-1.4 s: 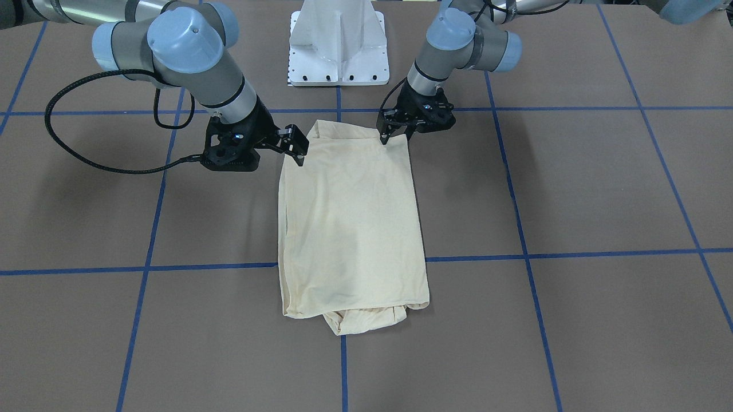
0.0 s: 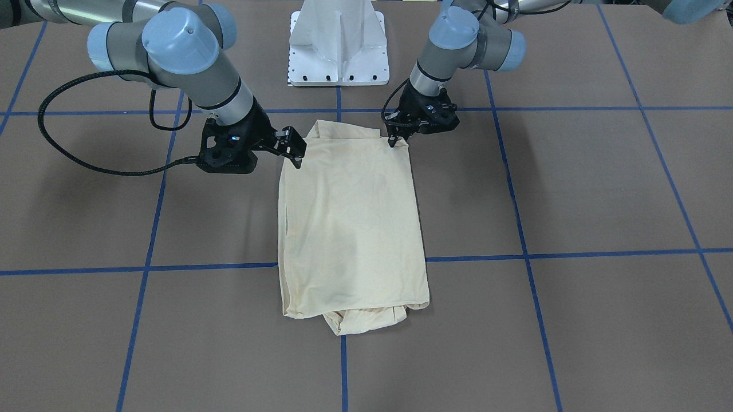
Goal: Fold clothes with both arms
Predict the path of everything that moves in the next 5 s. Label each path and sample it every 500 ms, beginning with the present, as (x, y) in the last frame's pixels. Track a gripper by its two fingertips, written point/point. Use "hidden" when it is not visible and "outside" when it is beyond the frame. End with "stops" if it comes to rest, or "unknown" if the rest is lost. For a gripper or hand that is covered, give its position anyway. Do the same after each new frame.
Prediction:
robot's right gripper: (298, 165)/(258, 164) (297, 166)/(256, 165) (297, 166)/(256, 165) (297, 166)/(256, 165) (299, 164)/(259, 161) (322, 154)/(288, 143) (331, 139)/(301, 125) (336, 138)/(306, 124) (337, 144)/(307, 130) (333, 145)/(307, 133) (330, 144)/(312, 135)

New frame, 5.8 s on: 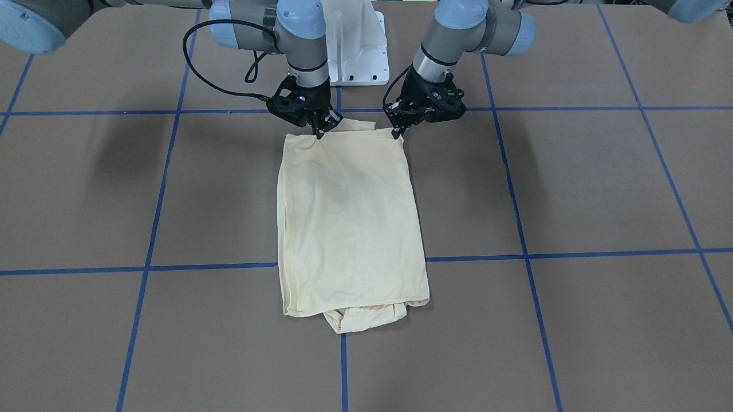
cream folded shirt: (350, 228) (346, 217) (344, 208) (344, 200) (343, 192) (343, 199) (344, 212) (345, 221) stops
robot's left gripper: (396, 137)/(395, 137) (397, 135)/(396, 135) (386, 107)/(385, 107) (380, 90)/(379, 90) (383, 109)/(382, 109) (387, 156)/(386, 156) (388, 213)/(387, 213) (399, 237)/(398, 237) (402, 245)/(401, 245) stops
robot's right gripper: (320, 137)/(318, 136) (311, 131)/(309, 130) (318, 103)/(317, 103) (319, 97)/(318, 97) (310, 124)/(309, 124) (305, 162)/(303, 162) (312, 219)/(311, 218) (307, 238)/(306, 237) (311, 247)/(310, 247) (314, 250)/(313, 250) (315, 260)/(298, 253)

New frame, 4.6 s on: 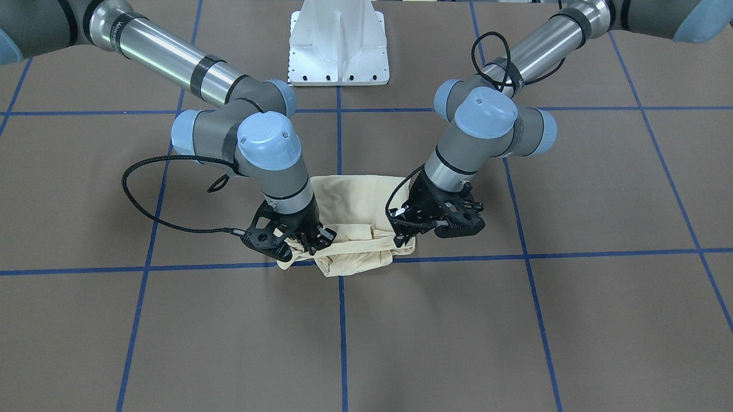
robot's left gripper: (399, 244)/(397, 244) (402, 245)/(400, 245) (424, 247)/(396, 250) (470, 250)/(432, 253) (498, 253)/(460, 255) (509, 255)/(471, 258) (513, 254)/(475, 257) (515, 254)/(478, 257) (518, 254)/(481, 257) (534, 259)/(495, 261) (587, 258)/(547, 258)
robot's right gripper: (313, 252)/(311, 251) (318, 262)/(292, 252) (322, 268)/(284, 254) (334, 255)/(294, 247) (355, 219)/(315, 216) (360, 213)/(321, 215) (368, 229)/(328, 232) (374, 251)/(332, 254) (367, 274)/(324, 276) (369, 285)/(322, 289) (330, 282)/(277, 283)

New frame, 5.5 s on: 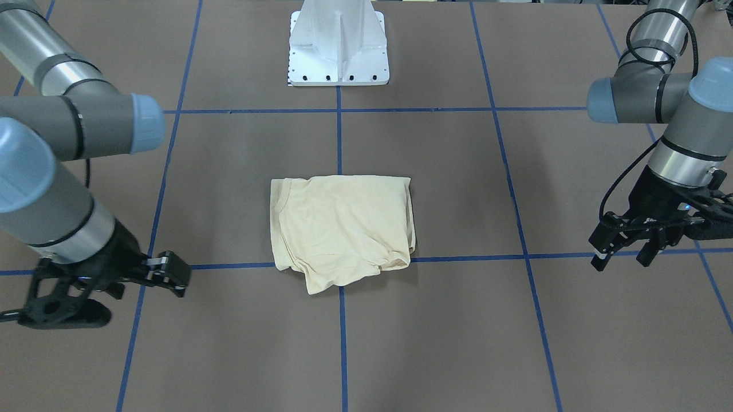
robot's left gripper: (638, 264)/(596, 267) (659, 255)/(619, 259) (727, 240)/(678, 239) outside outside outside outside outside outside stops
robot's right gripper: (184, 292)/(128, 294) (74, 290)/(18, 294) outside outside outside outside outside outside outside outside outside

